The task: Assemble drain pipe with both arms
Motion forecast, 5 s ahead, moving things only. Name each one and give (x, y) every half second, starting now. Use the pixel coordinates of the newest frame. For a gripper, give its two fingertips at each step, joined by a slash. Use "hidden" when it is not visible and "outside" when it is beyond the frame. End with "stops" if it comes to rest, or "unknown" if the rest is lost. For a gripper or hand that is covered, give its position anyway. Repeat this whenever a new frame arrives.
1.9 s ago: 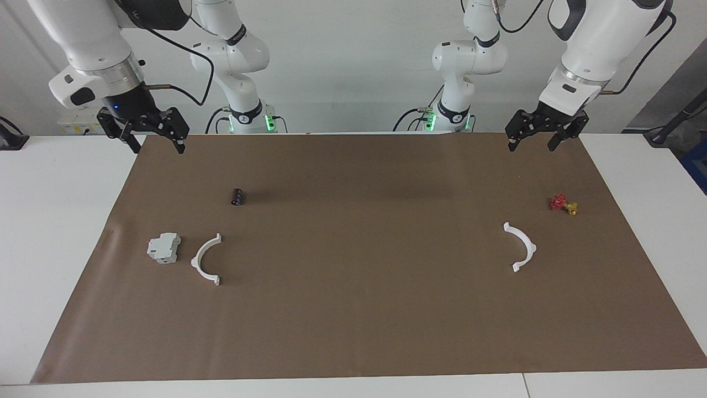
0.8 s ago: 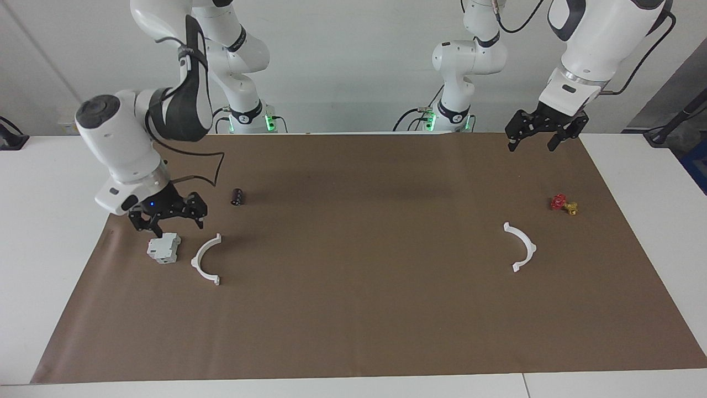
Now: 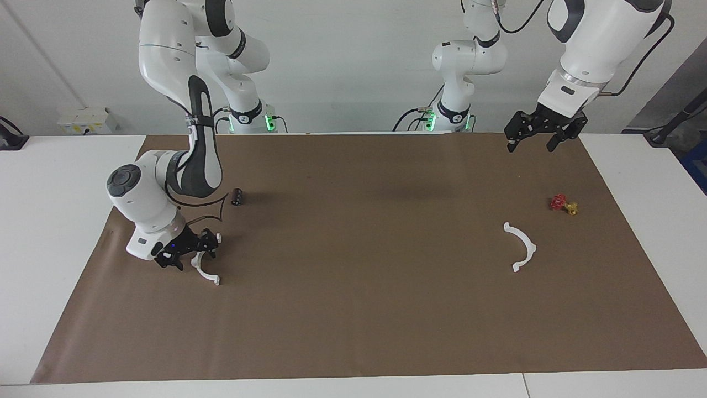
white half-ring pipe clamp: (205, 259) (205, 257) (226, 252) (304, 236) (346, 230) (354, 232) (361, 233) stops
robot's left gripper: (515, 148)/(551, 147) (515, 148)/(551, 147) (514, 148)/(551, 147) (514, 148)/(551, 147) (514, 148)/(551, 147) (514, 148)/(551, 147) (514, 149)/(551, 148) (514, 149)/(551, 148) (514, 151)/(550, 150) (522, 169)/(557, 167) (511, 202)/(542, 199)
robot's right gripper: (182, 267)/(211, 256) (189, 266)/(200, 262) (212, 260)/(220, 258) (296, 235)/(303, 235) (338, 231)/(345, 232) (347, 235)/(354, 235) (351, 236)/(357, 235) (350, 236)/(357, 236) (342, 231)/(370, 230) (253, 221)/(289, 224) (171, 180)/(208, 187)

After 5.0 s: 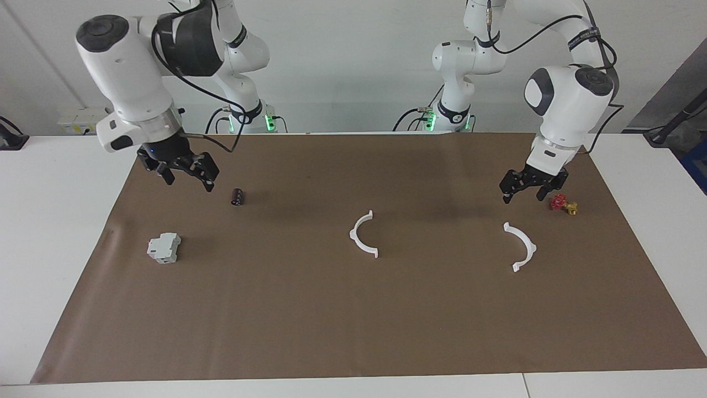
robot's left gripper: (511, 201)/(542, 198) (518, 223)/(547, 218) (516, 233)/(540, 225) (513, 243)/(533, 230) (514, 247)/(533, 234) (509, 240)/(529, 227) (514, 242)/(536, 230) (516, 248)/(537, 236) (518, 246)/(541, 236) (518, 246)/(533, 239) (521, 243)/(523, 242)
robot's right gripper: (173, 182)/(210, 189) (138, 151)/(176, 155) (126, 141)/(168, 144) (142, 146)/(183, 149) (141, 139)/(182, 141) (145, 129)/(186, 130) (144, 132)/(185, 133) stops

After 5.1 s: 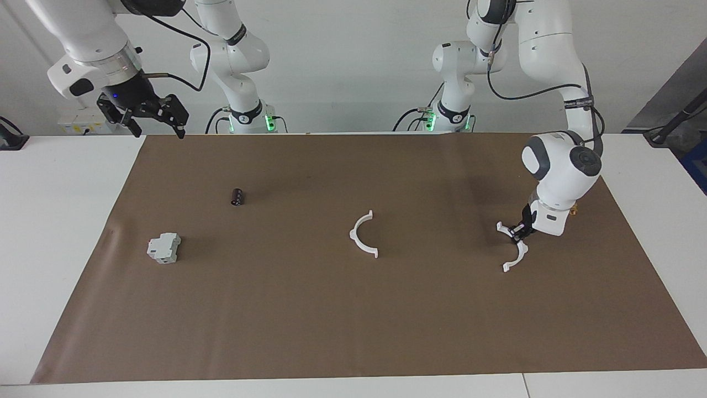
white half-ring pipe clamp: (514, 247) (471, 249) (421, 240) (399, 236) (393, 233) (384, 232) stops
robot's left gripper: (518, 242)/(520, 241) (475, 242)/(477, 241) (423, 231)/(424, 229) (400, 227)/(401, 226) (395, 226)/(397, 224) (387, 226)/(388, 224) (387, 226)/(389, 225) (387, 227)/(389, 226) (381, 230)/(396, 220) (382, 230)/(403, 214) (424, 209)/(447, 192)

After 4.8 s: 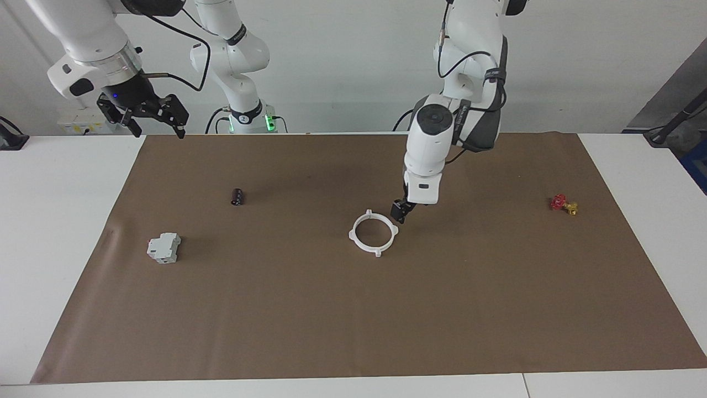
robot's left gripper: (401, 223)/(423, 206) (446, 195)/(471, 178) (520, 158)/(550, 147) (555, 136)/(591, 132) (539, 153)/(574, 150) (538, 157)/(575, 158) (541, 158)/(579, 159) (542, 158)/(579, 159) (535, 160)/(572, 161) (533, 161)/(569, 160) (527, 156)/(565, 156)

